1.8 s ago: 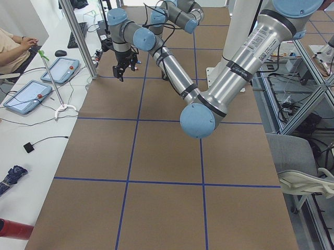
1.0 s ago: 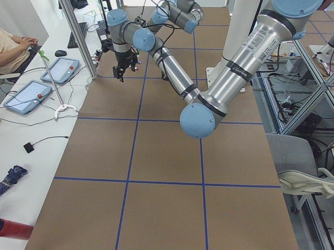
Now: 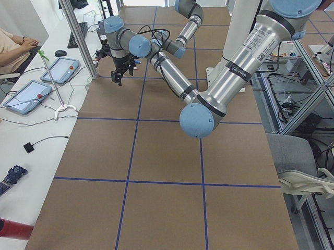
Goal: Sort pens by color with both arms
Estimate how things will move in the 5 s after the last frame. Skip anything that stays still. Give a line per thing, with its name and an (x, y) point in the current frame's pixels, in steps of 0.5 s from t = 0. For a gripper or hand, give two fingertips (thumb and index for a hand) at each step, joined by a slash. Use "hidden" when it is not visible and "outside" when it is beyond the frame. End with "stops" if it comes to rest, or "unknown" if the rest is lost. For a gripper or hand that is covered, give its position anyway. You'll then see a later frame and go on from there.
robot's left gripper: (121, 85)/(131, 76) (121, 86)/(132, 77) (121, 86)/(132, 77) (121, 84)/(131, 75) (125, 80)/(134, 70) (135, 74)/(141, 63) (150, 68)/(151, 58) (164, 63)/(162, 56) (173, 63)/(170, 57) (172, 65)/(170, 60) (171, 67)/(170, 63)
robot's right gripper: (123, 59)/(124, 57) (127, 63)/(128, 62) (128, 65)/(131, 62) (126, 64)/(131, 59) (121, 58)/(126, 53) (121, 42)/(125, 35) (125, 27)/(127, 22) (131, 20)/(131, 15) (136, 18)/(134, 13) stops

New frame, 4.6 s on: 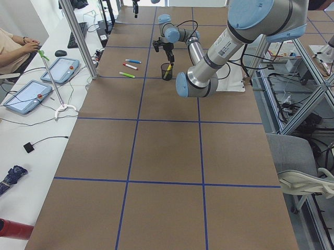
yellow highlighter pen: (168, 70) (168, 70) (168, 70) (168, 70) (166, 69) (161, 61) (157, 53) (146, 52) (130, 55) (120, 61) (116, 69)
robot's left gripper: (172, 66)/(170, 61) (172, 67)/(170, 64) (172, 67)/(171, 64) (172, 66)/(171, 64) (171, 65)/(171, 64) (172, 59)/(172, 57) (168, 48)/(168, 47) (151, 46)/(151, 44) (137, 53)/(137, 52) (125, 63)/(126, 61) (123, 70)/(124, 69)
robot's right gripper: (136, 18)/(135, 13) (136, 18)/(135, 13) (136, 18)/(134, 13) (136, 19)/(134, 14) (136, 19)/(134, 14) (136, 19)/(134, 14) (137, 19)/(136, 14) (141, 19)/(140, 14) (145, 13)/(144, 8) (151, 9)/(151, 5) (155, 6)/(155, 1)

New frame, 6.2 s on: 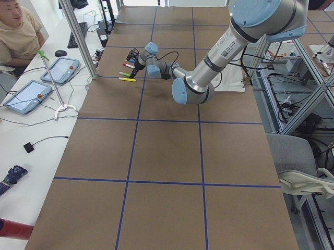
hand on the left: outside outside (28, 57)/(33, 59) (29, 57)/(33, 59) (29, 57)/(34, 59) (29, 56)/(33, 59) (30, 55)/(33, 58) (28, 52)/(31, 56) (24, 48)/(28, 52) stops
robot's left gripper: (130, 78)/(134, 72) (126, 80)/(131, 73) (115, 89)/(124, 83) (108, 124)/(118, 112) (122, 157)/(129, 142) (132, 167)/(138, 151) (137, 172)/(143, 156) (140, 175)/(145, 159) stops
robot's right gripper: (159, 5)/(159, 1) (161, 5)/(162, 1) (162, 5)/(162, 1) (162, 5)/(162, 1) (161, 4)/(161, 0) (160, 3)/outside (161, 1)/outside (162, 2)/outside (163, 3)/outside (166, 5)/(167, 1) (167, 5)/(168, 1)

